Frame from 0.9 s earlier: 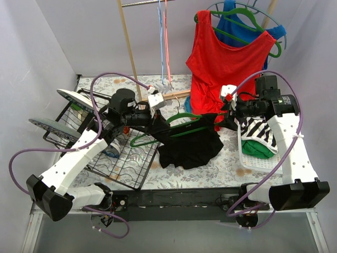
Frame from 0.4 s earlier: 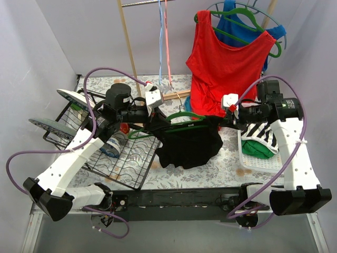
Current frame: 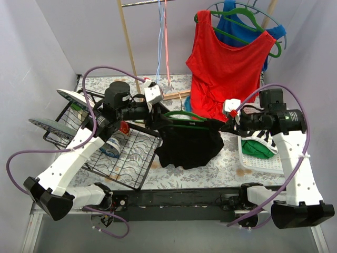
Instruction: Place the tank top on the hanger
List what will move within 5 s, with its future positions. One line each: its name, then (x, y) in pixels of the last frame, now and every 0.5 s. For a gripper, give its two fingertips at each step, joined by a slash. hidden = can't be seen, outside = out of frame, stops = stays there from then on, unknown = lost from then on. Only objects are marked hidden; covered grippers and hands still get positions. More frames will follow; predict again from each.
black tank top: (189, 143) (204, 128) (207, 95) (204, 75) (202, 73) (202, 73) (208, 72) stops
green plastic hanger: (182, 119) (208, 97) (210, 53) (208, 27) (208, 26) (208, 26) (223, 25) (227, 28) (224, 30) stops
robot's left gripper: (171, 113)/(173, 121) (159, 103)/(169, 120) (153, 111)/(163, 128) (151, 114)/(162, 130) (151, 114)/(162, 129) (151, 114)/(162, 129) (151, 114)/(162, 129) (151, 114)/(162, 129) (149, 113)/(160, 129) (145, 105)/(160, 119) (143, 106)/(158, 117)
robot's right gripper: (220, 129)/(221, 128) (240, 122)/(241, 122) (239, 84)/(239, 83) (233, 57)/(233, 57) (229, 55)/(230, 55) (228, 55)/(228, 55) (242, 54)/(242, 54) (245, 54)/(248, 53) (248, 51)/(264, 47) (255, 76)/(280, 69) (273, 83)/(303, 82)

